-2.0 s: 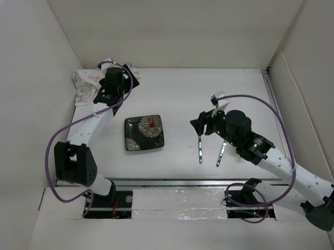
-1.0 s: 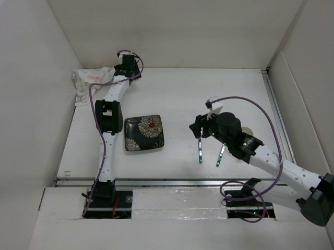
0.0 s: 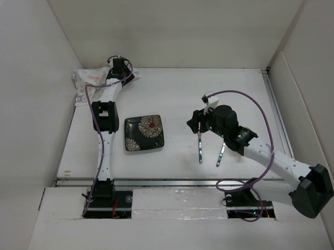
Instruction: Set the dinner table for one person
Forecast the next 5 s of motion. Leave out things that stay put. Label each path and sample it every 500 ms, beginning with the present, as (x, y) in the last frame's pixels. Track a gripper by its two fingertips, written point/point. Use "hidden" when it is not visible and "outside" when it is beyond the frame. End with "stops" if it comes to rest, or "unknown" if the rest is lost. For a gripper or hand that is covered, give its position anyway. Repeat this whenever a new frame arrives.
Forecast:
patterned cloth placemat: (99, 82) (101, 83) (144, 88) (176, 92) (172, 92) stops
robot's left gripper: (128, 80)/(132, 77) (132, 79)/(133, 78) (178, 85)/(180, 84) (158, 86)/(165, 82) (129, 98)/(138, 93) (129, 100)/(136, 98) (134, 100)/(136, 100) (130, 101)/(138, 99) (130, 102)/(135, 101) (134, 103)/(136, 102) (136, 100)/(137, 100)
robot's right gripper: (187, 122)/(196, 118) (187, 120)/(194, 116) (192, 118)/(196, 116) (194, 117)/(196, 116) (191, 113)/(198, 112) (194, 109)/(201, 109) (193, 105)/(200, 104) (197, 100)/(204, 100) (199, 103)/(206, 102) (201, 98)/(208, 97) (203, 98)/(206, 98)

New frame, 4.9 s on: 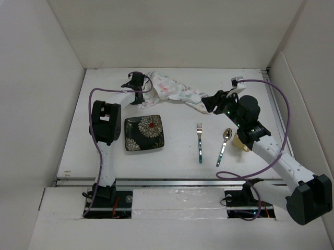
patterned cloth placemat: (170, 91) (164, 88) (134, 85) (128, 70) (140, 88) (150, 101) (155, 103) (157, 104) (157, 104) (159, 102) (170, 99)
robot's left gripper: (136, 103)/(137, 102) (131, 43)/(133, 43) (138, 44)/(139, 43) (114, 16)/(115, 15) (155, 47)/(156, 46) (193, 94)/(201, 91) (144, 64)/(156, 60) (133, 91)/(143, 89) (128, 86)/(139, 83) (134, 88)/(135, 88) (130, 79)/(131, 79)
robot's right gripper: (202, 98)/(209, 97) (196, 107)/(202, 106) (178, 112)/(187, 110) (167, 95)/(177, 89) (182, 98)/(187, 96) (199, 102)/(207, 101) (194, 112)/(203, 111) (192, 110)/(200, 110) (195, 107)/(195, 107) (199, 99)/(199, 99) (206, 75)/(206, 75)

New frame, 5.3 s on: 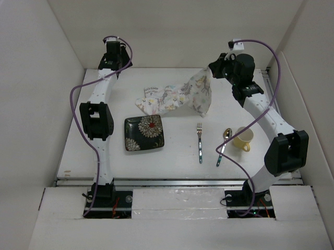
patterned cloth placemat: (180, 96) (177, 101) (177, 102) (178, 102) (176, 90) (171, 76) (169, 86) (172, 90) (175, 91) (174, 92) (172, 96)
robot's left gripper: (121, 67)/(130, 63) (143, 92)/(151, 91) (137, 103)/(148, 102) (139, 106)/(146, 105) (142, 83)/(144, 83) (97, 30)/(98, 29) (113, 100)/(115, 98) (117, 95)/(124, 91) (121, 106)/(128, 103) (126, 108)/(127, 107) (121, 116)/(122, 116)
robot's right gripper: (209, 65)/(209, 65) (209, 88)/(209, 88) (211, 92)/(211, 92) (211, 92)/(211, 92) (211, 78)/(211, 78) (224, 25)/(224, 25) (211, 104)/(211, 104) (218, 105)/(218, 105) (223, 106)/(233, 108) (215, 107)/(224, 109) (214, 108)/(223, 109)

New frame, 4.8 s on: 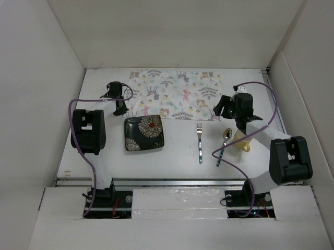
black floral square plate: (144, 133) (144, 133) (144, 133) (144, 135) (145, 137) (148, 134) (156, 117) (165, 101) (169, 92) (170, 96) (170, 96)
robot's left gripper: (122, 114)/(123, 113) (118, 119)/(121, 118) (111, 86)/(113, 86) (121, 112)/(125, 112) (122, 114)/(126, 114) stops
robot's right gripper: (214, 109)/(223, 110) (216, 105)/(219, 106) (178, 122)/(185, 119) (161, 139)/(168, 138) (156, 135)/(158, 136) (161, 131)/(161, 131) (181, 90)/(181, 90) (184, 98)/(184, 98) (183, 95)/(183, 95) (181, 95)/(184, 98) (187, 84)/(194, 87)

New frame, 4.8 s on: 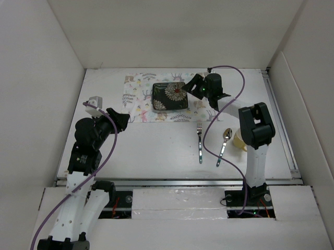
fork with teal handle: (200, 143) (200, 143) (200, 143) (200, 143) (200, 143) (192, 146) (159, 106) (145, 100) (139, 97) stops
robot's left gripper: (122, 115)/(128, 114) (129, 115)/(131, 114) (172, 110)/(177, 110) (193, 143)/(203, 144) (196, 144)/(203, 145) (198, 143)/(200, 143) (165, 111)/(168, 110) (141, 96)/(144, 95) (139, 97)/(141, 97) stops
robot's right gripper: (182, 88)/(189, 92) (192, 99)/(192, 99) (230, 98)/(234, 98) (243, 108)/(248, 109) (240, 109)/(246, 110) (240, 109)/(245, 110) (239, 109)/(245, 110) (236, 110)/(242, 111) (233, 110)/(238, 111) (231, 110)/(237, 110) (234, 110)/(234, 110)

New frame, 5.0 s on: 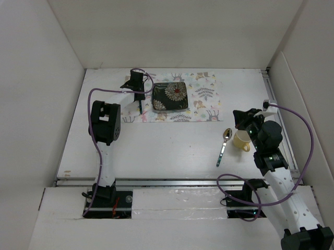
spoon with teal handle: (224, 146) (224, 146) (224, 146) (224, 146) (224, 146) (224, 146) (223, 146) (222, 144) (217, 126) (212, 108) (203, 99)
robot's left gripper: (136, 97)/(140, 97) (154, 85)/(156, 85) (150, 128)/(159, 130) (135, 133)/(143, 138) (133, 135)/(141, 141) (131, 136)/(140, 142) (131, 136)/(139, 142) (130, 136)/(138, 142) (131, 136)/(139, 143) (130, 133)/(140, 139) (133, 130)/(145, 134)
robot's right gripper: (234, 110)/(234, 110) (223, 117)/(223, 117) (217, 137)/(223, 139) (218, 149)/(226, 152) (220, 153)/(223, 155) (218, 154)/(222, 156) (218, 155)/(222, 157) (222, 154)/(227, 156) (224, 147)/(225, 147) (215, 128)/(216, 128) (199, 96)/(200, 96)

